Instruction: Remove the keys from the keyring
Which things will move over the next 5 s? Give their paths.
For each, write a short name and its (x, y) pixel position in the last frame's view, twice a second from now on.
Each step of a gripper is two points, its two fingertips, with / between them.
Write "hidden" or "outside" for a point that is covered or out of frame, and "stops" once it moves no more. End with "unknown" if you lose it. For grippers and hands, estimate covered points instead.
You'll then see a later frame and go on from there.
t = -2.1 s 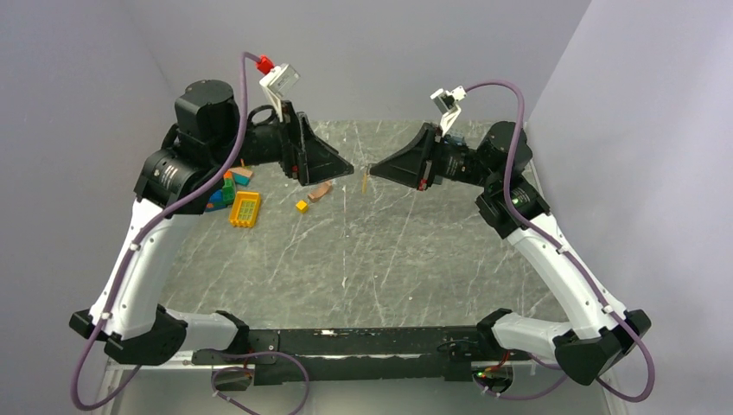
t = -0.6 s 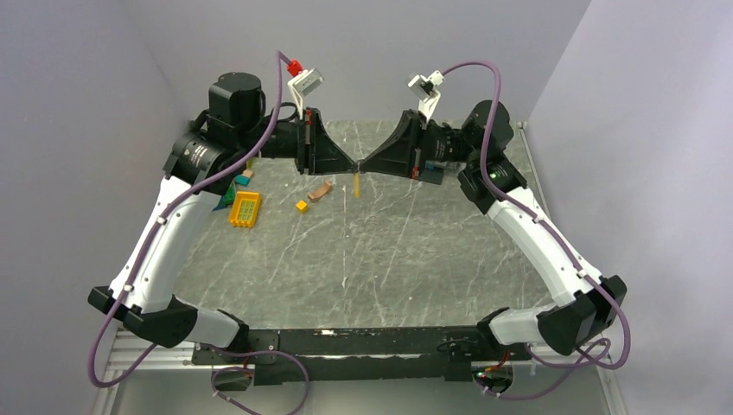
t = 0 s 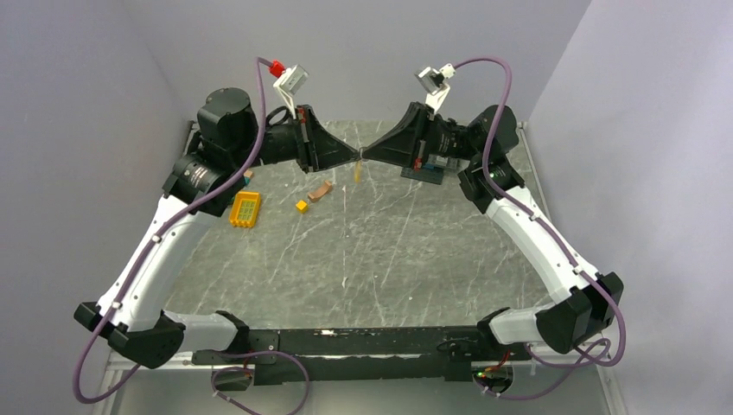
yellow key tag: (357, 172) (362, 169) (363, 170) (359, 178) (368, 194) (366, 193) (363, 190) (363, 180) (360, 160) (364, 153) (368, 163)
silver key with keyring: (362, 154) (366, 149) (370, 149) (368, 164) (369, 175) (368, 175) (368, 172) (365, 161) (363, 144) hidden hidden
robot's left gripper: (359, 155)/(359, 155) (362, 148)/(362, 148) (342, 142)/(368, 148) (328, 141)/(350, 161) (355, 172)/(364, 182) (365, 179)/(366, 180) (366, 173)/(366, 173) (363, 160)/(363, 160) (361, 141)/(361, 141) (364, 127)/(364, 127) (351, 129)/(383, 138)
robot's right gripper: (362, 152)/(362, 152) (366, 146)/(366, 146) (371, 147)/(371, 147) (368, 162)/(368, 162) (370, 175)/(370, 175) (368, 180)/(368, 180) (367, 173)/(367, 173) (365, 161)/(365, 161) (363, 144)/(363, 144) (367, 131)/(367, 131) (367, 141)/(367, 141)

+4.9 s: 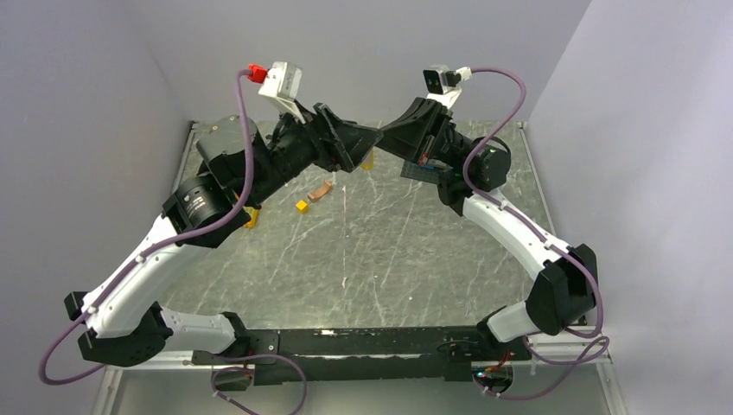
yellow key tag: (368, 158) (370, 175) (368, 183) (369, 194) (368, 197) (370, 192) (370, 171) (370, 165) (370, 168) (365, 179) (364, 191)
silver key with keyring: hidden hidden (370, 174) (372, 180) (371, 180) (371, 176) (372, 153) (373, 146) (374, 150) (368, 161) (367, 173)
robot's left gripper: (356, 124)/(381, 130) (327, 135)/(360, 152) (320, 132)/(348, 153) (352, 153)/(371, 169) (368, 180)/(373, 185) (372, 179)/(372, 179) (373, 152)/(373, 152) (373, 138)/(373, 138) (358, 131)/(377, 142) (329, 137)/(352, 158) (353, 162)/(367, 179)
robot's right gripper: (367, 136)/(367, 136) (367, 156)/(367, 156) (371, 169)/(371, 169) (372, 179)/(372, 179) (372, 178)/(372, 178) (373, 176)/(373, 176) (372, 150)/(372, 150) (374, 136)/(374, 136) (378, 140)/(378, 140) (369, 156)/(369, 156) (370, 174)/(370, 174)

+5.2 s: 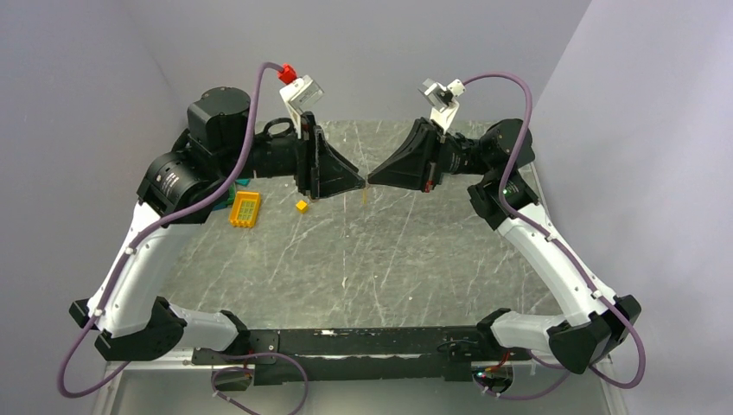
yellow key tag: (364, 196) (365, 202) (365, 198) (366, 189) (368, 167) (373, 154) (371, 159) (365, 175) (367, 186) (365, 193) (365, 193)
silver key with keyring: (368, 179) (368, 181) (368, 180) (369, 168) (371, 148) (377, 136) (380, 132) hidden (369, 169) (368, 175) (368, 175)
robot's left gripper: (357, 171)/(365, 182) (363, 176)/(367, 183) (367, 180)/(367, 180) (367, 167)/(367, 167) (370, 145)/(370, 145) (376, 131)/(376, 131) (379, 127)/(380, 128) (369, 134)/(396, 145) (339, 153)/(354, 171) (360, 173)/(365, 182) (362, 175)/(364, 179)
robot's right gripper: (369, 177)/(369, 177) (368, 178)/(368, 178) (369, 177)/(369, 177) (368, 167)/(368, 167) (371, 146)/(371, 146) (376, 133)/(376, 133) (379, 131)/(379, 131) (370, 149)/(370, 149) (368, 168)/(368, 168) stops

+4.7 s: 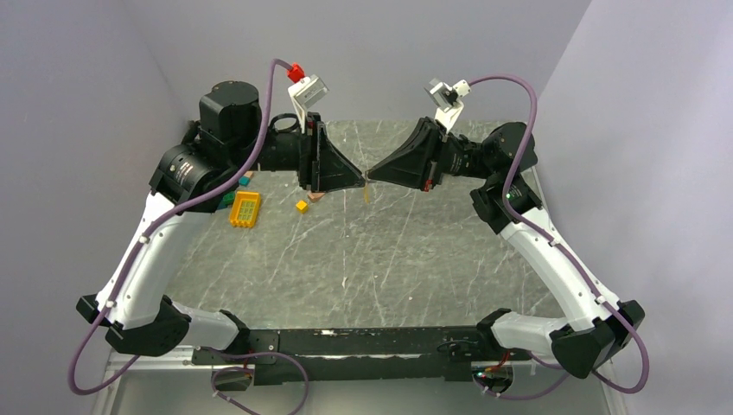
yellow key tag: (365, 194) (365, 192) (367, 187) (368, 174) (367, 158) (368, 148) (365, 151) (362, 169) (363, 178) (365, 183) (368, 184)
silver key with keyring: (368, 175) (368, 175) (368, 170) (369, 156) (369, 140) (371, 130) (372, 123) (365, 159) stops
robot's left gripper: (360, 174)/(365, 181) (363, 174)/(364, 177) (364, 173)/(364, 173) (365, 158)/(365, 158) (365, 138)/(365, 138) (367, 126)/(367, 126) (367, 120)/(372, 121) (338, 130)/(357, 142) (352, 154)/(361, 167) (356, 161)/(362, 171) (364, 164)/(365, 166)
robot's right gripper: (369, 171)/(369, 171) (368, 171)/(368, 171) (368, 169)/(368, 169) (367, 154)/(367, 154) (369, 137)/(369, 137) (370, 126)/(370, 126) (371, 124)/(371, 124) (368, 147)/(368, 147) (368, 161)/(368, 161) stops

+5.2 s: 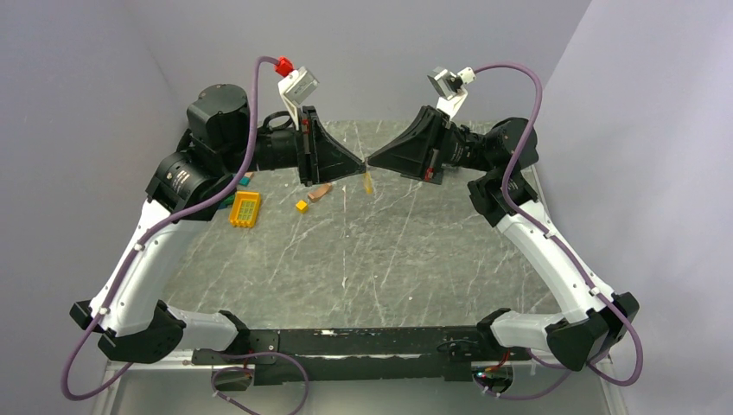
yellow key tag: (369, 183) (363, 181) (363, 182) (364, 169) (356, 160) (347, 151) (322, 182) (306, 221) (311, 239) (316, 249) (319, 249)
silver key with keyring: (368, 163) (368, 164) (368, 163) (367, 153) (370, 156) (373, 160) (378, 175) (387, 193) (394, 205) (396, 210) (393, 212)
robot's left gripper: (364, 164)/(365, 166) (365, 163)/(366, 166) (365, 164)/(365, 164) (361, 148)/(361, 148) (356, 126)/(356, 126) (345, 130)/(345, 130) (317, 165)/(317, 165) (302, 210)/(302, 210) (302, 237)/(302, 237) (290, 236)/(320, 233) (288, 220)/(322, 216)
robot's right gripper: (368, 159)/(368, 159) (368, 160)/(368, 160) (367, 160)/(367, 160) (368, 149)/(368, 149) (369, 146)/(369, 146) (372, 153)/(372, 153) (377, 170)/(377, 170) (386, 186)/(386, 186) (394, 204)/(394, 204) stops

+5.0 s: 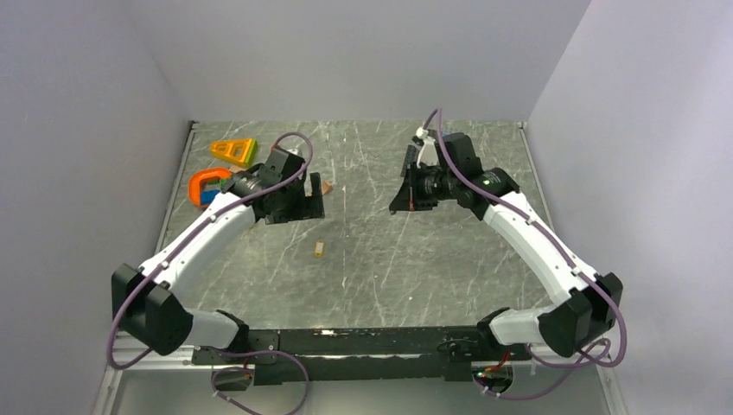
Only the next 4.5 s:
silver key with keyring: (393, 212) (375, 220) (369, 234) (373, 246) stops
robot's left gripper: (287, 220)/(321, 216) (270, 219)/(305, 214) (256, 232)/(292, 229) (260, 231)/(296, 229) (255, 215)/(292, 216) (221, 208)/(259, 203) (211, 207)/(246, 202) (219, 209)/(253, 207) (217, 206)/(250, 203) (216, 205)/(250, 201)
robot's right gripper: (391, 207)/(391, 207) (373, 218)/(373, 218) (366, 231)/(367, 232) (358, 229)/(379, 234) (365, 210)/(389, 210) (380, 208)/(404, 201) (387, 207)/(410, 198) (394, 206)/(417, 196) (390, 202)/(414, 195) (392, 196)/(417, 193)

